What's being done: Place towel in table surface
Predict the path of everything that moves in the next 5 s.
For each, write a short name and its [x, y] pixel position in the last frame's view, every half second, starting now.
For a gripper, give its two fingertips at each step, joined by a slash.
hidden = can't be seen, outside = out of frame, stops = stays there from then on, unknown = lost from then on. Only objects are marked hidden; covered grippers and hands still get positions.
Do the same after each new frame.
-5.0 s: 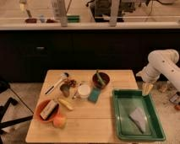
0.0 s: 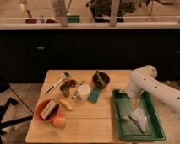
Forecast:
robot's right gripper: [132, 108]/[119, 92] [133, 111]/[119, 96] [132, 113]/[118, 98] [133, 115]/[119, 100] [133, 117]/[119, 102] [133, 118]/[119, 103] [131, 119]/[117, 104] [137, 119]/[124, 103] [141, 120]/[128, 104] [145, 124]/[132, 106] [144, 126]/[131, 108]

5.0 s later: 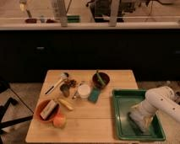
gray folded towel: [138, 120] [138, 120] [137, 120] [136, 120] [136, 120] [135, 120] [135, 120] [134, 120] [134, 119] stops
robot's right gripper: [144, 126]/[131, 108] [143, 127]/[130, 110] [142, 128]/[129, 112] [141, 129]/[129, 114] [138, 128]/[130, 117] [138, 127]/[131, 118] [135, 124]/[132, 121] [135, 125]/[133, 122] [133, 123]/[131, 120] [131, 124]/[128, 120] [129, 123]/[127, 120]

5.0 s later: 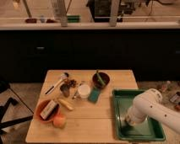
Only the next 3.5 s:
gray folded towel: [133, 119] [131, 119] [129, 119] [127, 119] [125, 119] [123, 119] [120, 119] [119, 119]
robot's right gripper: [129, 123]/[127, 120] [127, 123]/[124, 119] [124, 123]/[120, 120] [123, 123]/[119, 119] [121, 123]/[116, 119] [119, 125]/[113, 119] stops

